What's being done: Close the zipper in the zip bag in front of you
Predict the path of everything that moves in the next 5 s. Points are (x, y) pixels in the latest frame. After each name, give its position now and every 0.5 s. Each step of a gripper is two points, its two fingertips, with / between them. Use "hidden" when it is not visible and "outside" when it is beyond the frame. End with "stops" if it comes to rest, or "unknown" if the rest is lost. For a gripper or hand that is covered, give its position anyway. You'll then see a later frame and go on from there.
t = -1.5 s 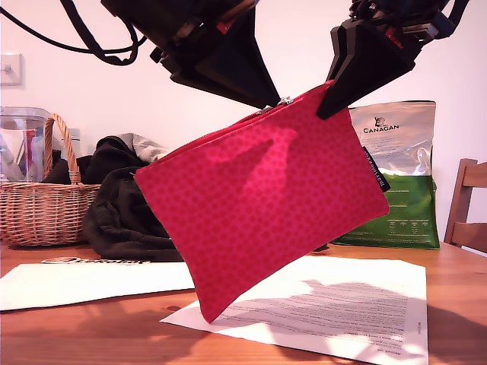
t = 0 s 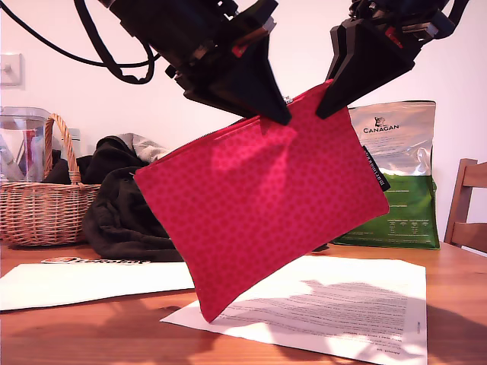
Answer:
pink spotted zip pouch: (261, 195) (255, 194) (249, 194) (244, 193) (236, 189) (231, 179) (230, 173) (232, 175) (240, 181) (249, 188) (247, 190)
printed paper sheet: (321, 306) (318, 306) (315, 306) (313, 306) stops
robot's left gripper: (277, 123)/(288, 122) (279, 121)/(283, 120) (274, 119)/(278, 119) (265, 116)/(269, 115) (256, 110)/(259, 109) (263, 96)/(267, 95) (266, 89)/(270, 88) (267, 90)/(271, 89) (272, 83)/(279, 80) (271, 79)/(272, 79) (265, 88)/(267, 88)
robot's right gripper: (315, 119)/(314, 118) (315, 119)/(313, 118) (316, 120)/(314, 119) (313, 119)/(311, 118) (309, 119)/(308, 118) (308, 112)/(306, 111) (304, 110)/(302, 109) (304, 111)/(303, 110) (306, 112)/(305, 112) stops

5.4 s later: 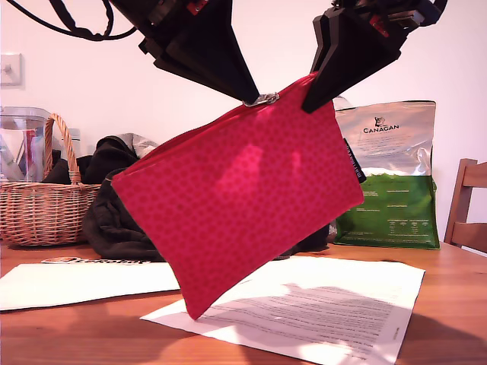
pink spotted zip pouch: (241, 189) (243, 189) (245, 190) (249, 190) (252, 191) (256, 191) (257, 191) (259, 190) stops
robot's left gripper: (254, 102)/(254, 101) (257, 94)/(258, 94) (261, 88)/(262, 88) (245, 110)/(245, 110) (257, 95)/(268, 90) (249, 89)/(267, 87) (268, 93)/(286, 91) (269, 112)/(288, 112) (265, 114)/(278, 113) (269, 114)/(274, 114) (267, 119)/(270, 119)

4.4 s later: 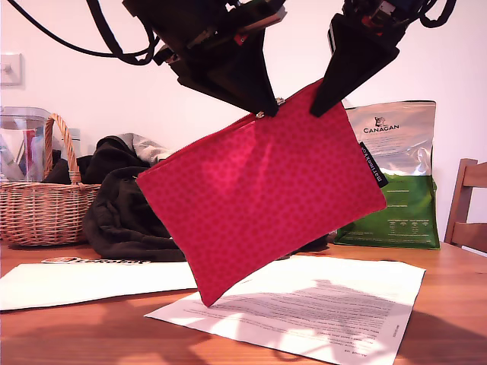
pink spotted zip pouch: (259, 187) (261, 188) (262, 189) (264, 190) (269, 190) (274, 191) (277, 192) (278, 190) (274, 184) (271, 177) (250, 180)
robot's left gripper: (268, 114)/(274, 114) (268, 117)/(272, 117) (259, 122)/(262, 122) (232, 134)/(235, 134) (221, 141)/(224, 141) (198, 153)/(201, 153) (168, 169)/(170, 170) (157, 172)/(160, 173) (170, 158)/(178, 156) (165, 100)/(165, 100) (150, 101)/(150, 101)
robot's right gripper: (310, 117)/(310, 117) (310, 117)/(310, 116) (318, 120)/(318, 120) (324, 121)/(324, 121) (329, 122)/(329, 122) (336, 123)/(336, 123) (339, 124)/(339, 123) (339, 123)/(339, 123) (336, 119)/(336, 119) (316, 108)/(316, 108) (292, 106)/(292, 105)

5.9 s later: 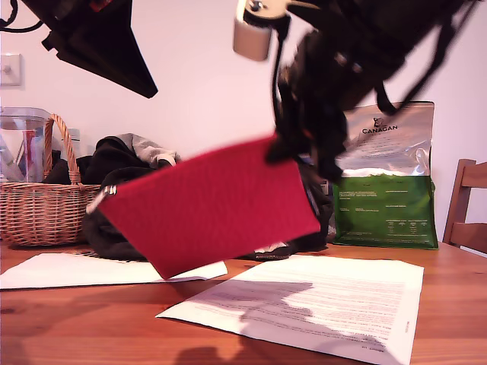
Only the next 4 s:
pink spotted zip pouch: (218, 205) (227, 242) (237, 280) (238, 294) stops
robot's left gripper: (154, 96)/(154, 96) (171, 83)/(172, 82) (171, 83)/(171, 83) (173, 81)/(173, 81) (184, 58)/(184, 58) (153, 83)/(153, 83) (62, 84)/(62, 83) outside unknown
robot's right gripper: (264, 160)/(265, 156) (294, 236)/(293, 231) (316, 263)/(310, 235) (344, 277)/(339, 253) (312, 80)/(313, 80) (399, 65)/(400, 65) (449, 89)/(449, 90) (471, 42)/(471, 43) unknown

